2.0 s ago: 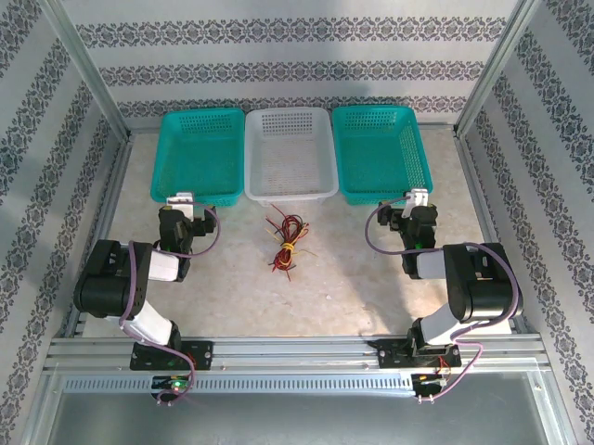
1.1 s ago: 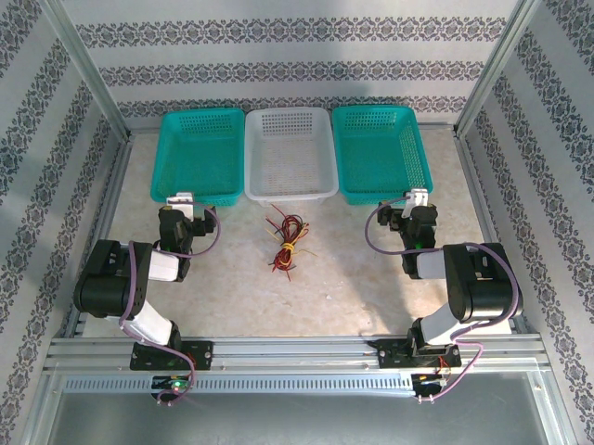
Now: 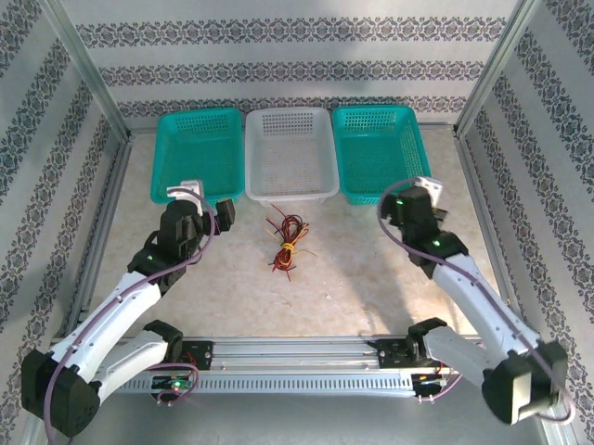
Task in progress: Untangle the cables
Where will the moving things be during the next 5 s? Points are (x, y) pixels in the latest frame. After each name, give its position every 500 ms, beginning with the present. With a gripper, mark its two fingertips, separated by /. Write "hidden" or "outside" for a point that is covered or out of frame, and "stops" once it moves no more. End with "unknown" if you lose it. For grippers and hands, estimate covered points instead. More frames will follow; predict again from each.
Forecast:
tangled bundle of red, black and yellow cables: (289, 242) (289, 242) (289, 242) (291, 243) (289, 215) (286, 218) (275, 220) (268, 220) (265, 219) (278, 196) (276, 197)
yellow cable: (289, 247) hidden hidden hidden (292, 223) (291, 226) (280, 226) (272, 224) (267, 220) (280, 195) (278, 198)
black cable: (290, 240) (290, 240) (290, 240) (291, 242) (288, 214) (286, 216) (275, 219) (269, 221) (267, 221) (277, 196) (274, 198)
robot's left gripper: (192, 203)/(225, 201) (228, 178)/(255, 174) (226, 207)/(251, 201) (226, 212)/(251, 205) (243, 190)/(269, 186) (263, 212)/(285, 207) (262, 210)/(276, 191) (267, 217)/(277, 202) (278, 214)/(279, 212) (282, 185)/(282, 183) (283, 185)/(283, 184)
robot's right gripper: (392, 199)/(427, 210) (291, 250)/(324, 247) (274, 259)/(303, 261) (287, 256)/(293, 256) (296, 236)/(299, 234) (296, 239)/(299, 236) (287, 241)/(291, 237) (278, 238)/(282, 234) (275, 226)/(300, 209) (338, 185)/(363, 192) (295, 184)/(305, 189)

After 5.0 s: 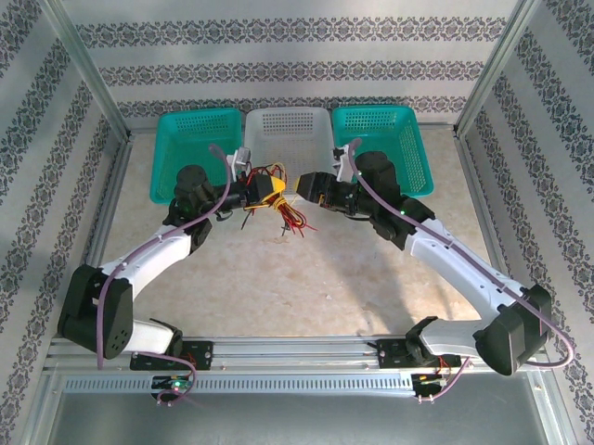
tangled bundle of red, black and yellow cables: (276, 197) (276, 184) (276, 170) (274, 166) (268, 176) (263, 183) (264, 173) (263, 159) (254, 164) (257, 175) (254, 179)
yellow cable: (278, 198) (278, 184) (278, 171) (278, 165) (276, 172) (274, 177) (272, 174) (267, 167) (261, 168) (273, 169) (280, 170)
black cable: (274, 198) (274, 185) (275, 171) (273, 168) (267, 179) (263, 185) (264, 176) (263, 162) (254, 167) (257, 178) (253, 182)
robot's left gripper: (283, 185)/(283, 184) (285, 186)/(286, 185) (286, 174)/(286, 172) (275, 128)/(274, 127) (260, 160)/(260, 159) (268, 171)/(268, 170) (269, 158)/(269, 158) (265, 138)/(265, 137) (247, 142)/(249, 141) (262, 167)/(263, 167) (265, 159)/(265, 159)
robot's right gripper: (295, 184)/(305, 189) (299, 188)/(300, 188) (305, 175)/(306, 176) (297, 186)/(297, 186) (298, 193)/(299, 193) (321, 131)/(321, 131) (311, 172)/(311, 172) (275, 222)/(275, 223) (298, 198)/(299, 198) (326, 117)/(327, 117) (329, 124)/(330, 124)

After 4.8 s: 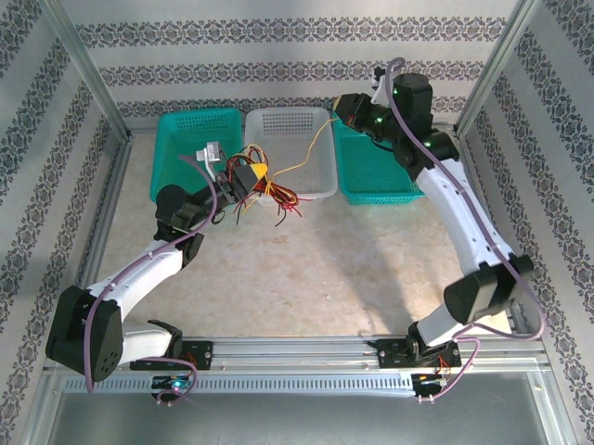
tangled bundle of red, black and yellow cables: (261, 183) (243, 173) (225, 164) (235, 181) (264, 215) (293, 250) (281, 259) (308, 259) (311, 263) (307, 265) (306, 265)
yellow cable: (283, 170) (275, 170) (267, 170) (280, 168) (307, 166) (334, 164) (336, 171) (338, 153) (333, 174) (325, 192) (313, 193)
black cable: (261, 185) (242, 176) (224, 167) (233, 183) (262, 216) (290, 249) (277, 255) (304, 254) (306, 258) (302, 260) (302, 260)
robot's left gripper: (265, 167)/(265, 166) (258, 141)/(257, 141) (222, 124)/(223, 123) (198, 154)/(199, 153) (234, 186)/(236, 185) (285, 237)/(307, 231) (260, 237)/(289, 243) (289, 224)/(316, 229) (280, 264)/(308, 264) (250, 231)/(274, 231) (238, 172)/(255, 178)
robot's right gripper: (337, 103)/(338, 104) (302, 163)/(303, 163) (330, 189)/(331, 189) (418, 172)/(418, 173) (466, 155)/(466, 156) (448, 157)/(448, 158) (440, 157)/(440, 158) (442, 153)/(443, 154) (425, 173)/(425, 173) (420, 179)/(421, 180) (398, 159)/(399, 160)

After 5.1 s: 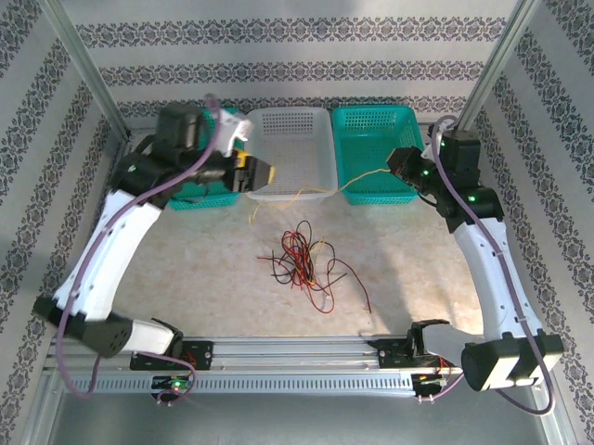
yellow cable: (311, 193) (302, 194) (294, 195) (292, 203) (286, 209) (260, 186) (231, 153) (215, 137) (216, 145) stops
robot's left gripper: (256, 163)/(272, 172) (310, 202)/(320, 214) (310, 203)/(318, 214) (302, 190)/(309, 198) (308, 198)/(308, 198) (265, 155)/(265, 155) (201, 107)/(201, 107) (190, 119)/(221, 119) (203, 133)/(228, 125) (222, 141)/(228, 138) (226, 155)/(228, 154)
robot's right gripper: (390, 157)/(391, 158) (371, 148)/(371, 148) (367, 148)/(368, 148) (367, 150)/(368, 150) (364, 149)/(373, 152) (375, 158)/(394, 167) (361, 189)/(378, 196) (357, 189)/(373, 196) (355, 195)/(371, 200) (367, 200)/(377, 203) (369, 202)/(378, 205)

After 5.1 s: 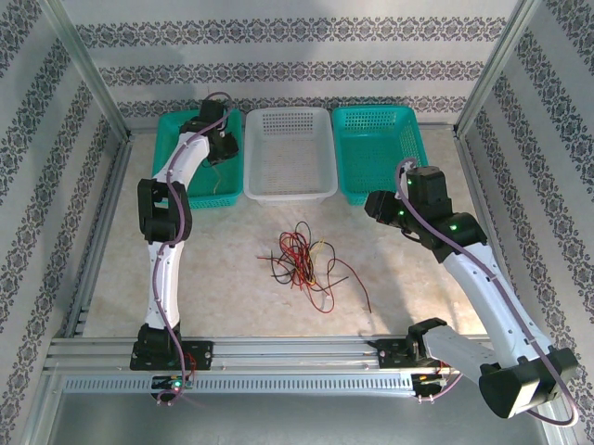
robot's left gripper: (228, 155)/(230, 154) (232, 156)/(236, 155) (199, 130)/(218, 126) (250, 222)/(263, 221) (266, 229)/(277, 228) (276, 232)/(292, 230) (278, 237)/(289, 236) (274, 235)/(286, 235) (274, 230)/(287, 230) (273, 235)/(287, 235) (273, 239)/(288, 239)
robot's right gripper: (369, 202)/(378, 205) (363, 209)/(372, 212) (335, 231)/(355, 233) (309, 247)/(327, 248) (332, 261)/(343, 262) (325, 276)/(330, 277) (323, 255)/(323, 255) (325, 252)/(339, 251) (304, 250)/(313, 249) stops

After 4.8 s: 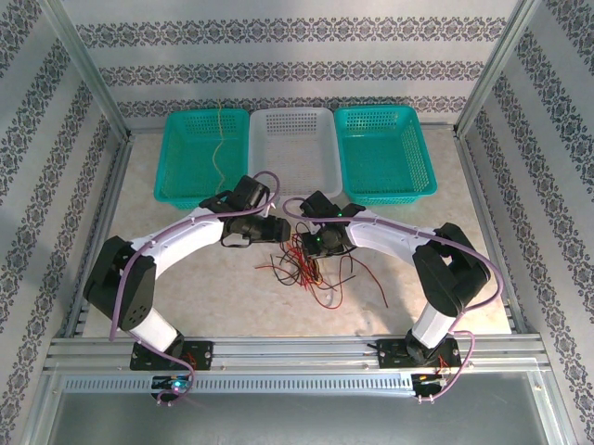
tangled bundle of red, black and yellow cables: (310, 265) (310, 265) (310, 265) (319, 263) (330, 261) (340, 260) (329, 256) (318, 251) (312, 248) stops
black cable: (299, 260) (299, 260) (300, 260) (308, 247) (319, 231) (328, 218) (324, 207) (329, 179) (354, 135) (384, 108) (386, 116)
robot's left gripper: (274, 236)/(288, 236) (273, 239)/(289, 239) (274, 238)/(291, 238) (275, 237)/(290, 236) (266, 248)/(280, 248) (263, 228)/(283, 228) (309, 224)/(327, 232) (301, 209)/(321, 212) (285, 238)/(303, 238) (263, 216)/(282, 215) (263, 221)/(278, 220)
robot's right gripper: (308, 253)/(313, 253) (312, 255)/(320, 254) (312, 259)/(312, 259) (307, 230)/(307, 230) (337, 188)/(337, 188) (351, 173)/(351, 173) (339, 163)/(339, 163) (339, 148)/(339, 148) (407, 98)/(407, 98) (408, 80)/(408, 80) (406, 86)/(411, 89)

